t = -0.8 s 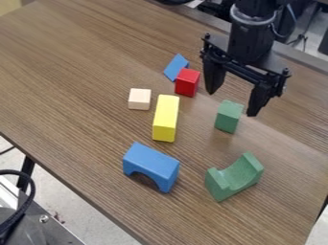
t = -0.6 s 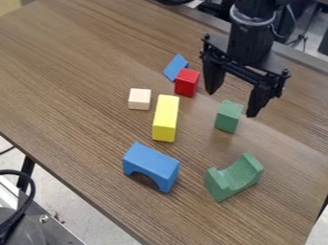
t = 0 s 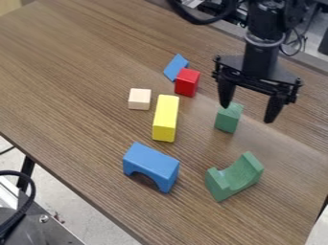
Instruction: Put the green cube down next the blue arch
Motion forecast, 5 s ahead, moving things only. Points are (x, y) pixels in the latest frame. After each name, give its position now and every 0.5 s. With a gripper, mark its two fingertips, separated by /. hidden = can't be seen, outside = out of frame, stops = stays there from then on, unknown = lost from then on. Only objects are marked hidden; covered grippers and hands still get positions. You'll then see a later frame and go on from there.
green cube: (229, 117) (229, 117) (229, 117) (229, 117) (229, 117) (227, 121) (224, 108) (209, 77) (159, 74) (134, 91) (130, 120)
black robot gripper: (225, 107)/(268, 122) (229, 120)/(272, 132) (222, 119)/(264, 129) (216, 119)/(257, 126) (209, 118)/(249, 123) (211, 120)/(244, 127) (210, 107)/(240, 115) (193, 77)/(225, 84) (143, 77)/(176, 77) (118, 96)/(150, 93) (112, 125)/(144, 122)

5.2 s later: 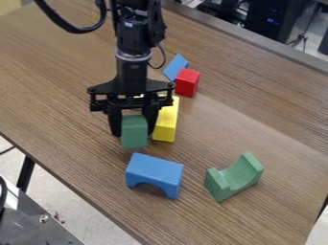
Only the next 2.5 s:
green cube: (135, 131) (132, 136) (128, 140) stops
black robot gripper: (117, 136)/(149, 134) (111, 137)/(147, 135) (104, 138)/(146, 136) (115, 114)/(162, 113) (163, 93)/(208, 101) (192, 92)/(234, 105)

